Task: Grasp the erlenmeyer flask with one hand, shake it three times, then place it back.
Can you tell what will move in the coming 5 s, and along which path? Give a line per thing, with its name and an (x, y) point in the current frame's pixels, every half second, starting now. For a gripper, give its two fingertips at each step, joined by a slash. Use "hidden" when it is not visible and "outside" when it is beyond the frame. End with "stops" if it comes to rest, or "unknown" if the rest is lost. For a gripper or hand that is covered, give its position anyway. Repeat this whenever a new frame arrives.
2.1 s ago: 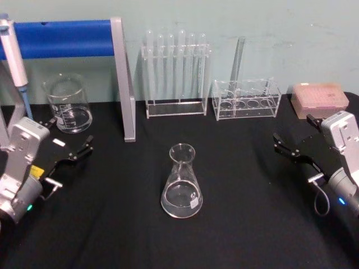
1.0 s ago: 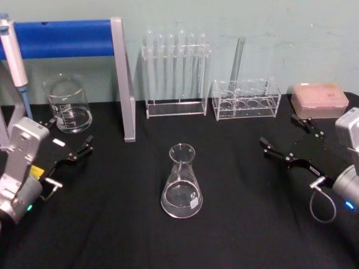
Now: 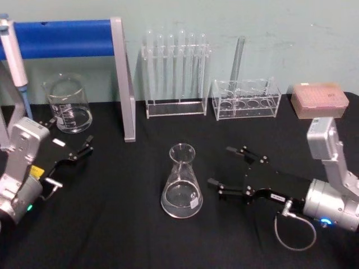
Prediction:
glass erlenmeyer flask: (182, 184) (182, 184) (182, 184) (182, 184) (182, 184) (182, 184) (182, 184) (181, 184) (183, 171) (210, 140) (238, 126)
robot's right gripper: (212, 182)/(230, 152) (190, 180)/(207, 152) (177, 174)/(195, 147) (172, 175)/(189, 148) (172, 175)/(189, 148) (172, 173)/(188, 148) (176, 167)/(184, 154) (176, 167)/(184, 154) (175, 158)/(184, 146) (202, 117)/(215, 108) (255, 103)/(271, 98)

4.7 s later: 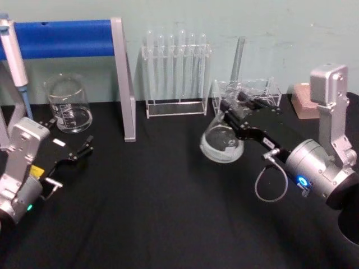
glass erlenmeyer flask: (227, 127) (246, 125) (210, 132) (172, 141) (213, 138) (269, 131) (236, 132) (168, 142) (193, 132) (279, 128) (287, 127)
robot's right gripper: (226, 105)/(241, 99) (261, 103)/(277, 98) (217, 108)/(232, 102) (150, 127)/(164, 117) (208, 112)/(224, 105) (287, 109)/(305, 106) (249, 108)/(266, 103) (164, 121)/(179, 112) (187, 113)/(202, 105) (279, 106)/(297, 102) (288, 106)/(307, 103)

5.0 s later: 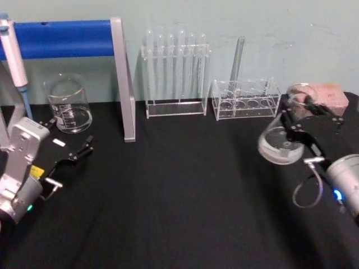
glass erlenmeyer flask: (287, 127) (199, 131) (200, 129) (238, 127) (277, 128) (221, 137) (186, 144) (182, 151) (178, 157) (179, 168) (181, 179)
robot's right gripper: (288, 106)/(307, 103) (194, 110)/(210, 103) (171, 113)/(186, 105) (248, 104)/(264, 99) (288, 106)/(306, 103) (215, 114)/(231, 107) (177, 124)/(192, 115) (175, 128)/(189, 119) (172, 139)/(185, 128) (175, 153)/(186, 140) (178, 165)/(187, 152)

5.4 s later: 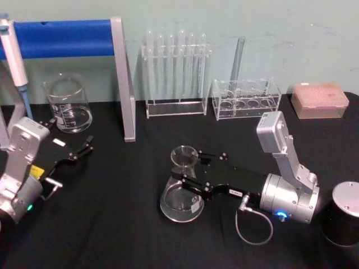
glass erlenmeyer flask: (182, 187) (182, 191) (183, 194) (183, 197) stops
robot's right gripper: (177, 171)/(185, 157) (175, 176)/(183, 162) (176, 179)/(184, 165) (176, 181)/(184, 168) (176, 182)/(184, 168) (176, 183)/(185, 169) (177, 183)/(185, 169) (177, 183)/(185, 170) (173, 191)/(188, 165) (172, 193)/(190, 162) (172, 192)/(190, 162)

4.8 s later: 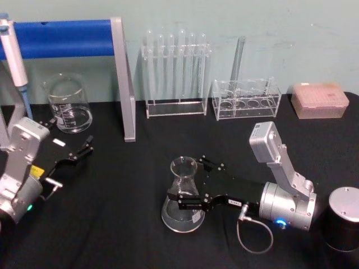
robot's right gripper: (172, 193)/(190, 162) (172, 195)/(189, 163) (185, 200)/(202, 169) (228, 185)/(253, 162) (241, 157)/(271, 139) (226, 151)/(254, 136) (220, 153)/(248, 138) stops

